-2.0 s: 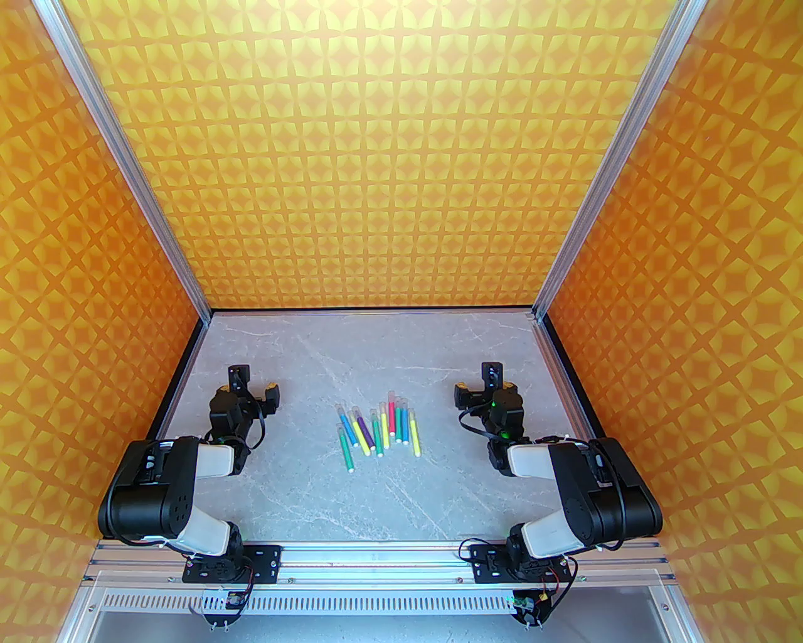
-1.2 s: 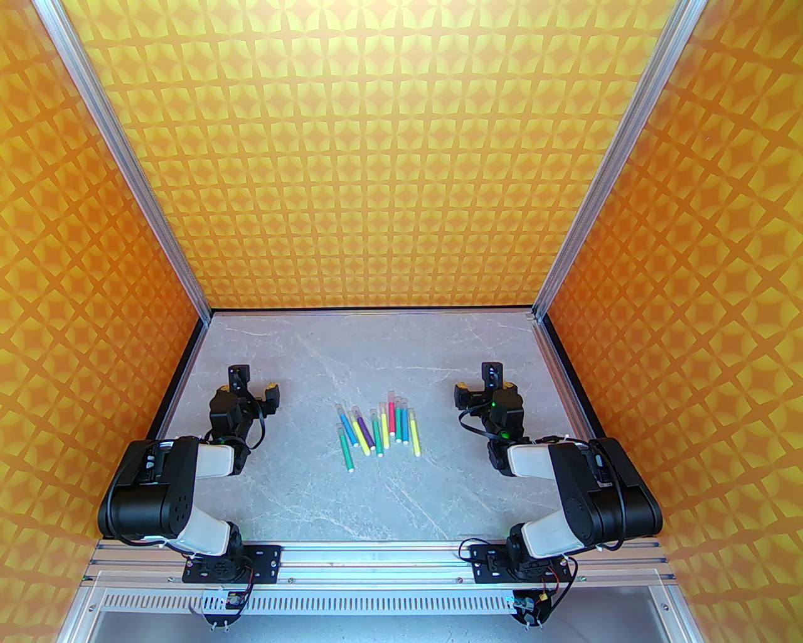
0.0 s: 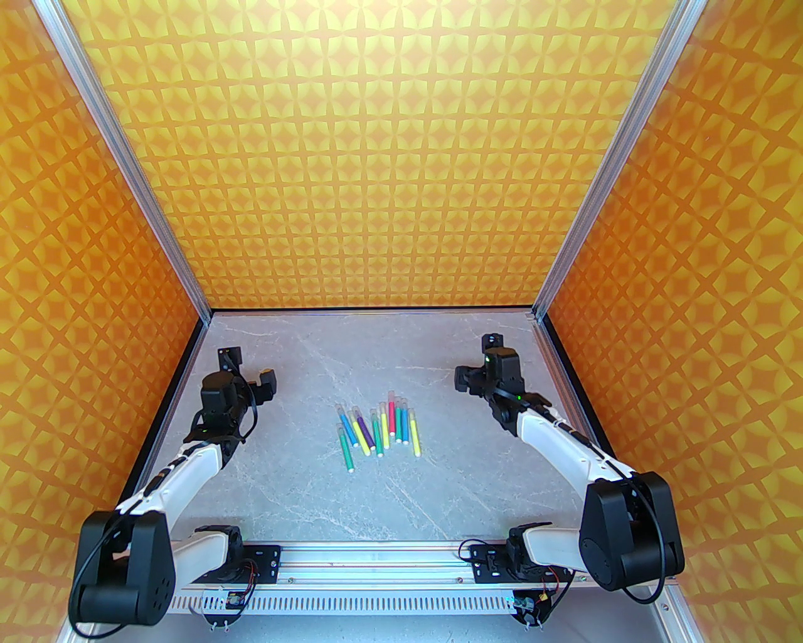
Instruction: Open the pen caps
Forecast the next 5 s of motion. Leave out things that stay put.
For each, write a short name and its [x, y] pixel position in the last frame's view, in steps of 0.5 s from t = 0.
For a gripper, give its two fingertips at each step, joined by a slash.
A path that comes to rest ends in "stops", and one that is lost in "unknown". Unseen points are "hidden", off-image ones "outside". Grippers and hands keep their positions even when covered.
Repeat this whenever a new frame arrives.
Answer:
yellow pen: [414, 432] [414, 432] [414, 432] [414, 432] [414, 432] [415, 432] [415, 432] [416, 432] [415, 431] [397, 423] [378, 421]
clear cap of yellow pen: [412, 413] [412, 413] hidden hidden hidden hidden hidden hidden hidden [384, 403] [369, 401]
left gripper: [223, 379]/[269, 372] [247, 391]/[285, 388] [253, 394]/[289, 393] [255, 396]/[290, 394] [256, 397]/[291, 396] [255, 396]/[290, 395] [255, 396]/[290, 394] [255, 396]/[290, 394] [263, 395]/[297, 395] [295, 395]/[321, 396] [321, 396]/[350, 404]
right gripper: [459, 374]/[503, 376] [438, 406]/[467, 400] [427, 419]/[449, 412] [417, 428]/[437, 421] [408, 437]/[424, 431] [407, 436]/[423, 432] [408, 436]/[421, 432] [413, 435]/[420, 433] [412, 436]/[418, 433] [397, 432]/[402, 428] [379, 427]/[381, 422]

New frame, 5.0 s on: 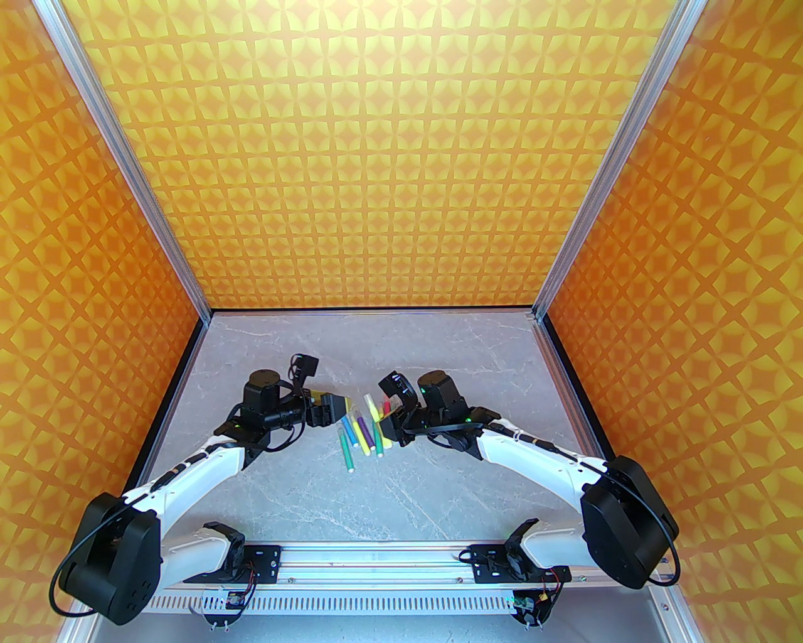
yellow pen: [378, 421] [374, 421] [374, 421] [370, 423] [372, 425] [376, 421] [376, 421] [378, 427] [383, 430] [388, 435] [410, 421]
clear cap of yellow pen: [369, 401] [364, 399] [365, 401] [365, 403] [367, 404] [369, 399] [369, 399] [370, 406] [362, 391] [347, 370] hidden
left gripper: [321, 396]/[350, 404] [345, 402]/[364, 411] [360, 401]/[371, 404] [367, 401]/[371, 404] [371, 402]/[372, 404] [373, 396]/[375, 398] [373, 396]/[375, 398] [375, 403]/[376, 406] [365, 388]/[367, 391] [348, 367]/[350, 370] [325, 375]/[327, 377]
right gripper: [379, 427]/[381, 422] [374, 425]/[376, 419] [374, 425]/[376, 419] [373, 428]/[379, 419] [371, 433]/[377, 423] [370, 435]/[378, 425] [375, 431]/[380, 425] [375, 438]/[380, 431] [383, 441]/[387, 435] [388, 447]/[393, 442] [409, 432]/[415, 428]

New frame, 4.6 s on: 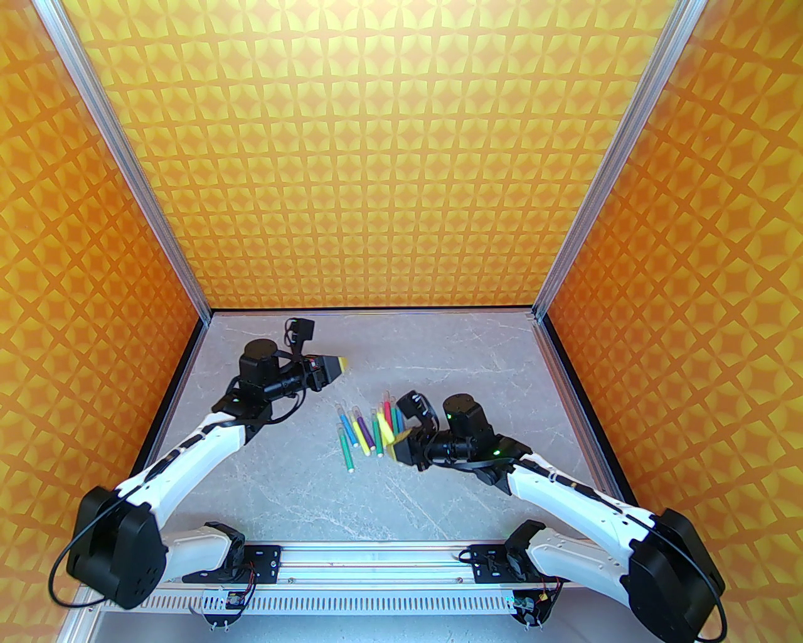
yellow pen: [389, 436] [415, 417] [442, 399] [464, 385] stops
clear cap of yellow pen: [344, 365] hidden hidden hidden [271, 404] [271, 404] [269, 403] [267, 403] hidden hidden hidden
left gripper: [345, 363]/[346, 365] [319, 378]/[322, 379] [294, 393]/[297, 393] [273, 404]/[277, 404] [270, 404]/[274, 404] [266, 406]/[277, 406] [261, 400]/[273, 400] [262, 390]/[275, 390] [269, 392]/[282, 394] [273, 396]/[287, 398] [273, 396]/[287, 398]
right gripper: [389, 448]/[394, 443] [415, 428]/[420, 424] [440, 408]/[446, 406] [461, 392]/[467, 391] [464, 393]/[470, 392] [462, 394]/[474, 393] [461, 391]/[475, 390] [440, 390]/[455, 387] [418, 409]/[433, 405] [404, 424]/[418, 421] [400, 428]/[415, 424]

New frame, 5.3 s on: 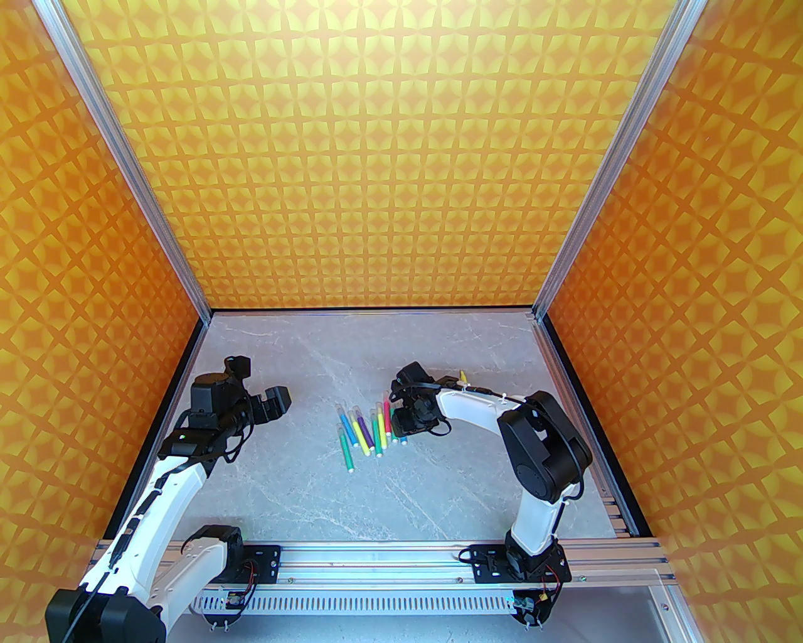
blue pen: [401, 421] [408, 419] [410, 418] [410, 417] [410, 413] [410, 410] [405, 409] [396, 412] [386, 414] stops
left gripper: [272, 396]/[287, 398] [272, 396]/[287, 398] [272, 396]/[287, 398] [275, 395]/[290, 398] [283, 394]/[298, 397] [291, 393]/[306, 396] [309, 393]/[323, 396] [334, 393]/[346, 396] [359, 393]/[370, 397] [371, 392]/[379, 395] [374, 390]/[380, 393]
right gripper: [398, 430]/[413, 426] [403, 426]/[417, 422] [407, 424]/[416, 421] [409, 422]/[415, 419] [409, 419]/[415, 416] [409, 416]/[415, 413] [403, 415]/[409, 412] [394, 416]/[399, 413] [384, 418]/[389, 414] stops

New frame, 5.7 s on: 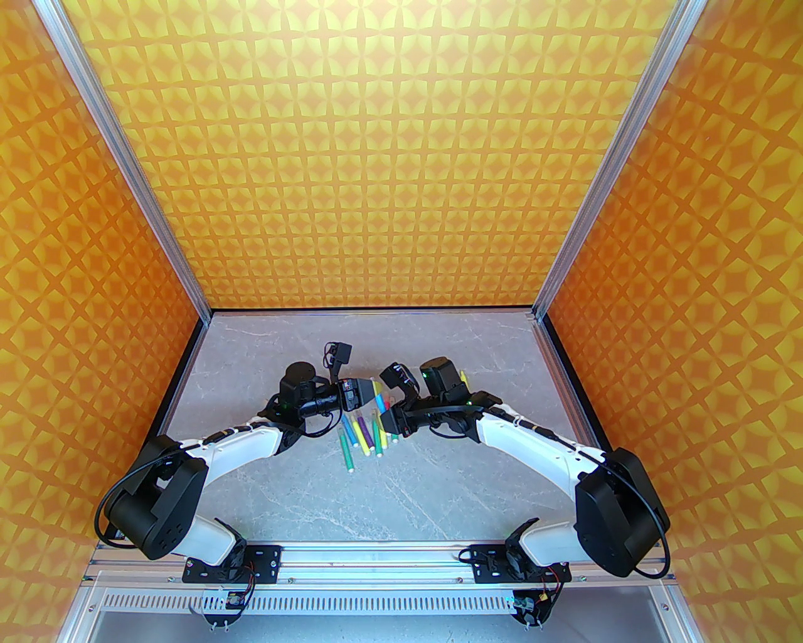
blue pen: [384, 411] [387, 416] [390, 421] [403, 402] hidden [443, 396] [448, 395] [452, 393] stops
clear cap of blue pen: [376, 389] [368, 377] [359, 364] [331, 370] hidden hidden hidden hidden hidden [279, 403] [279, 403]
left gripper: [379, 387]/[381, 389] [370, 374]/[372, 377] [362, 362]/[363, 364] [326, 373]/[327, 375] [296, 395]/[299, 396] [285, 401]/[288, 401] [278, 401]/[283, 401] [274, 402]/[285, 401] [272, 400]/[287, 398] [273, 394]/[288, 393] [276, 385]/[291, 385]
right gripper: [381, 421]/[386, 417] [385, 428]/[390, 424] [388, 436]/[393, 432] [404, 417]/[409, 413] [424, 408]/[430, 405] [439, 406]/[445, 404] [445, 405]/[451, 404] [450, 403]/[457, 402] [447, 404]/[460, 402] [446, 403]/[460, 401] [437, 403]/[452, 400]

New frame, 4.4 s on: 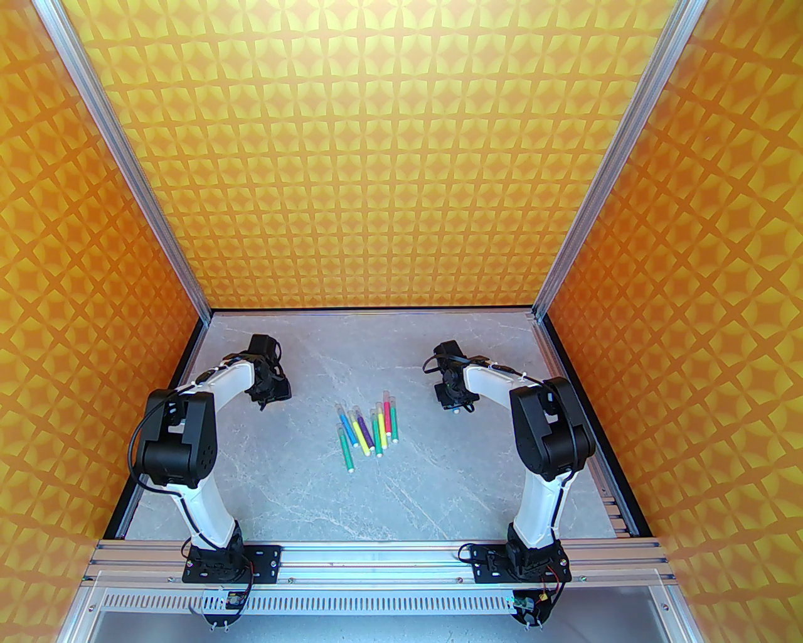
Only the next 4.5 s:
left gripper: [272, 397]/[287, 396] [275, 383]/[290, 383] [280, 391]/[295, 392] [281, 395]/[296, 397] [281, 396]/[296, 398] [281, 395]/[296, 398] [280, 395]/[295, 397] [280, 394]/[295, 397] [299, 397]/[315, 401] [319, 401]/[335, 404]
right gripper: [447, 404]/[460, 402] [444, 399]/[459, 397] [410, 416]/[424, 412] [392, 424]/[407, 420] [389, 429]/[404, 425] [393, 427]/[405, 423] [395, 424]/[405, 420] [398, 421]/[404, 417] [391, 418]/[397, 414] [385, 414]/[390, 411]

